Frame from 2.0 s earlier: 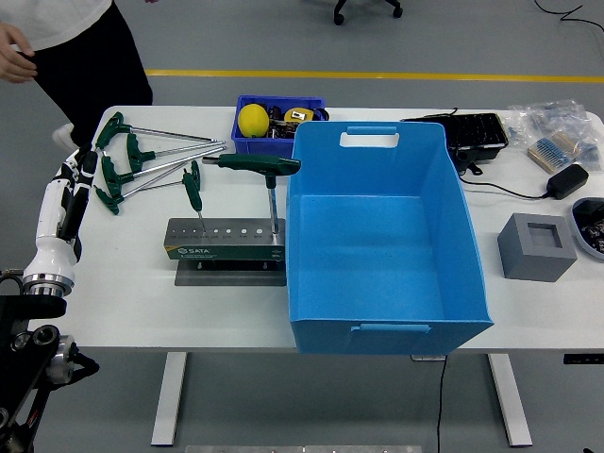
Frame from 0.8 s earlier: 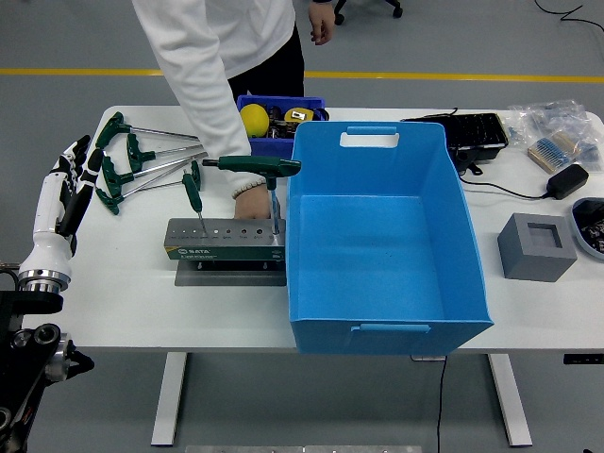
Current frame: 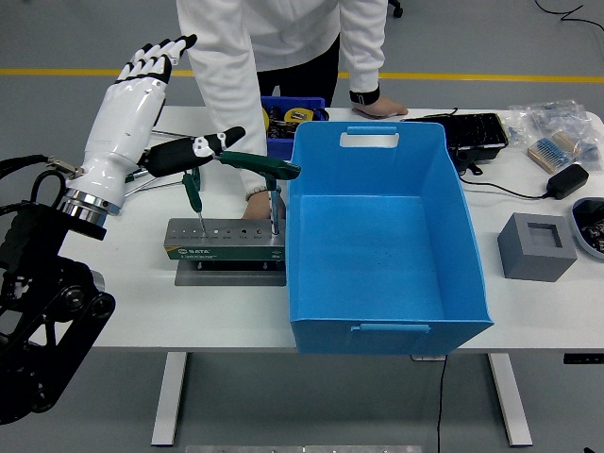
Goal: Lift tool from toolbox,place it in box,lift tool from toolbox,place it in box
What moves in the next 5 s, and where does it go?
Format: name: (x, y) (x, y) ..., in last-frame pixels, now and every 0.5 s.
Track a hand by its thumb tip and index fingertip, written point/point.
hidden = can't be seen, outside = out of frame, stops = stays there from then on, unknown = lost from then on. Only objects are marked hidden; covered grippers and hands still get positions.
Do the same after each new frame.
large green T-handle hex key: (263, 186) (263, 186) (263, 186) (263, 186) (263, 186) (263, 186) (263, 186) (263, 186) (263, 184) (262, 180) (262, 170)
left robot hand: (243, 131)/(194, 38) (319, 201)/(302, 114) (317, 206)/(305, 142) (303, 197)/(284, 149) (298, 198)/(277, 156) (295, 197)/(269, 159) (293, 198)/(264, 162) (293, 199)/(262, 164) (294, 196)/(261, 162) (295, 189)/(260, 156) (300, 171)/(259, 139)

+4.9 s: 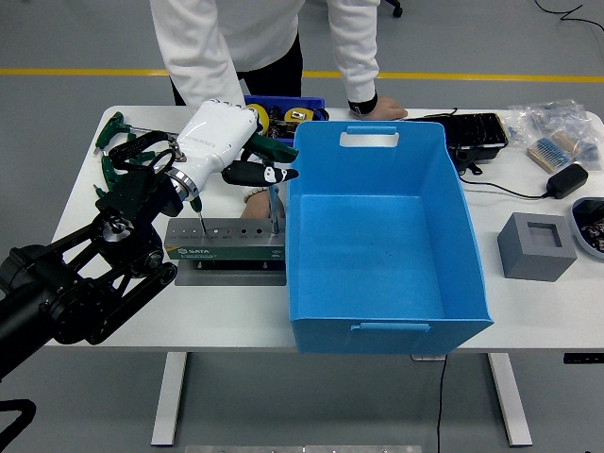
large green T-handle hex key: (262, 171) (262, 165) (262, 152) (264, 131) (272, 103) (361, 76) (423, 138) (424, 168) (415, 195) (396, 227) (392, 241)
left robot hand: (298, 174)/(259, 141) (305, 161)/(259, 134) (292, 148)/(257, 118) (286, 127)/(260, 93) (296, 98)/(269, 59) (387, 74)/(357, 19) (448, 145)/(431, 89) (450, 177)/(435, 123) (443, 206)/(432, 155) (423, 239)/(414, 194) (415, 254)/(411, 210)
human hand on the left: (283, 219)/(275, 240) (283, 219)/(275, 240) (280, 220)/(271, 239) (272, 218)/(261, 235) (237, 215)/(220, 225) (230, 221)/(218, 236) stops

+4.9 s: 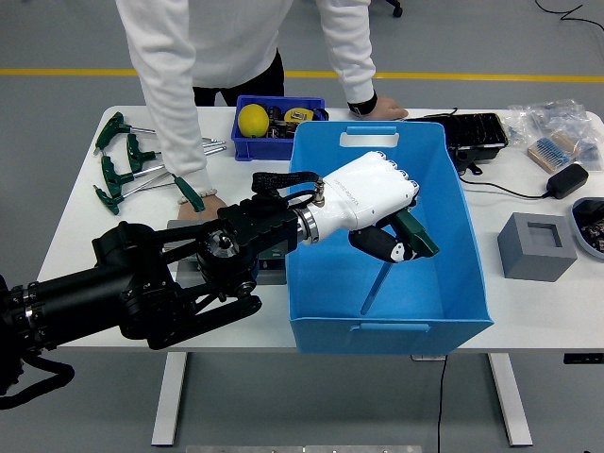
large green T-handle hex key: (391, 240) (396, 247) (364, 263) (390, 247) stops
left robot hand: (415, 253)/(410, 210) (413, 259)/(416, 214) (434, 260)/(444, 199) (394, 231)/(406, 169) (282, 197)/(272, 160) (250, 221)/(236, 191) (229, 237)/(211, 213) (223, 243)/(202, 221) (220, 244)/(198, 224) (222, 244)/(198, 224) (231, 238)/(204, 216)
human hand on the left: (228, 221)/(215, 238) (228, 221)/(215, 238) (226, 221)/(215, 238) (228, 221)/(215, 238) (232, 220)/(218, 238) (232, 220)/(218, 238) (232, 220)/(218, 238) (232, 220)/(218, 238) (232, 220)/(217, 238) (224, 201)/(209, 217) (158, 112)/(142, 124)

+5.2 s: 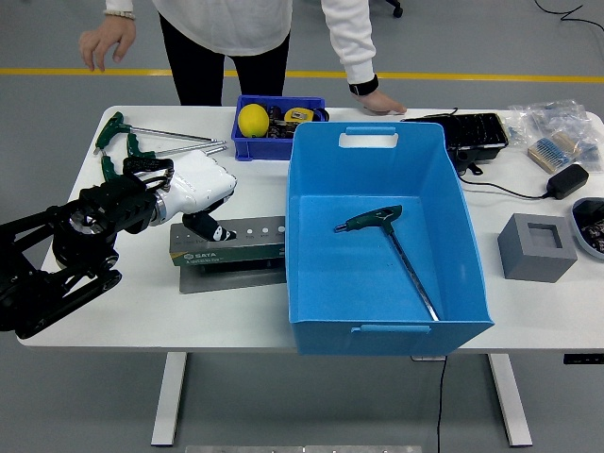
small green T-handle hex key: (199, 205) (201, 203) (203, 204) (202, 199) (201, 193) (202, 182) (207, 167) (221, 124) (308, 144) (355, 215) (365, 247)
left robot hand: (236, 235)/(209, 210) (240, 223)/(213, 196) (243, 223)/(217, 198) (244, 212)/(216, 193) (243, 201)/(214, 184) (243, 186)/(214, 169) (248, 171)/(220, 154) (265, 121)/(233, 99) (355, 145)/(323, 123) (395, 221)/(374, 198) (409, 250)/(387, 227)
human hand on the left: (117, 61)/(101, 71) (109, 3)/(106, 8) outside outside outside (51, 143)/(68, 152) (167, 236)/(167, 246) (165, 221)/(160, 230) (120, 162)/(116, 178) (59, 26)/(61, 40) outside
human hand on the right: (362, 107)/(389, 113) (269, 68)/(278, 72) (126, 43)/(140, 52) (87, 41)/(99, 49) (89, 9)/(99, 17) (130, 2)/(137, 7) (40, 5)/(44, 9) (35, 14)/(42, 25) outside (62, 22)/(73, 28) outside

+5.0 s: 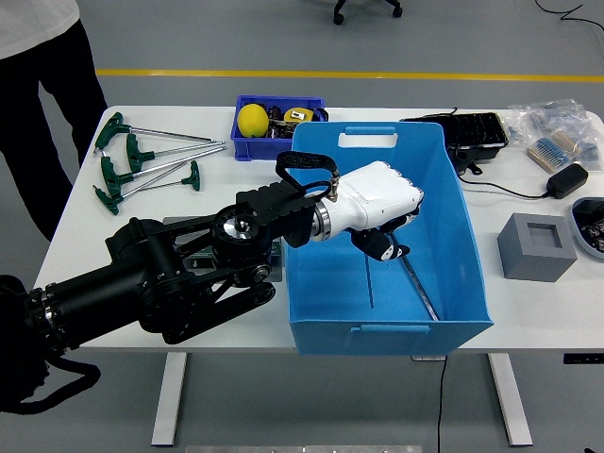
small green T-handle hex key: (365, 247) (336, 277) stops
left robot hand: (409, 250)/(387, 227) (420, 265)/(428, 220) (388, 161)/(387, 103) (194, 75)/(173, 59) (52, 163)/(79, 174) (38, 161)/(64, 165) (57, 164)/(84, 167) (82, 168)/(112, 169) (79, 161)/(111, 165) (74, 158)/(107, 160) (70, 156)/(103, 159)
right robot hand: (585, 449)/(602, 451) outside (586, 449)/(602, 451) (581, 448)/(602, 451) outside (581, 438)/(602, 451) (581, 440)/(602, 451) (582, 438)/(602, 451) stops

